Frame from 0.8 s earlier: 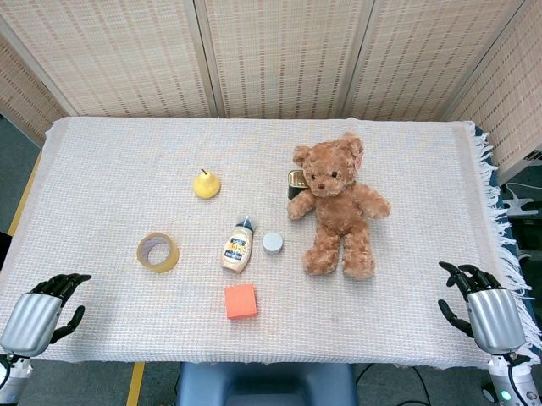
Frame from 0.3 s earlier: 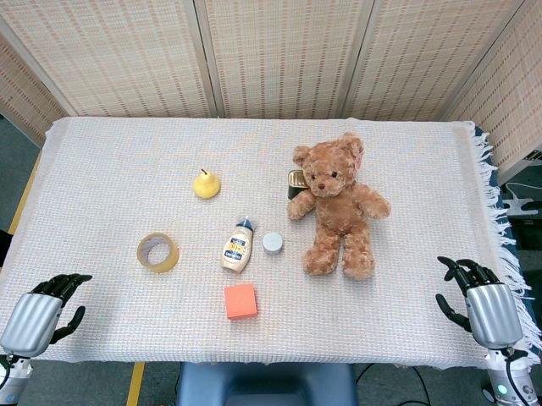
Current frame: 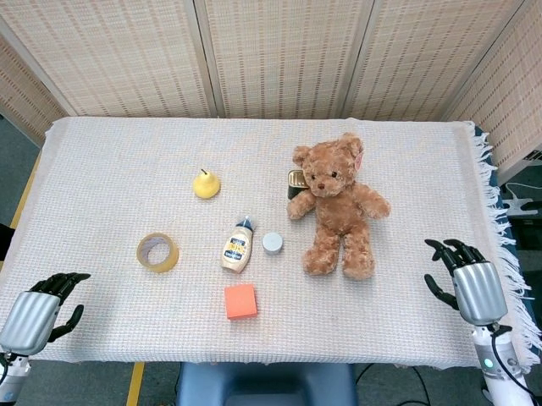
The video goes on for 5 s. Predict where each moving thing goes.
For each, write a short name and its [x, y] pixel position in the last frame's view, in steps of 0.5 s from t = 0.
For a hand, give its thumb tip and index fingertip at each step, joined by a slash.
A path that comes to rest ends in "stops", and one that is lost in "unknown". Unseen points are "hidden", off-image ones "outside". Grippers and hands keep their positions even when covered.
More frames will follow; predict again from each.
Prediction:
right robot hand: [427, 276]/[425, 241] [405, 239]/[400, 203] [390, 225]/[383, 193] [386, 219]/[381, 194] [378, 221]/[373, 195] [379, 222]/[377, 201] [379, 221]/[378, 200] [383, 217]/[382, 197] [387, 216]/[385, 196] [386, 218]/[385, 198] [383, 220]/[382, 200]

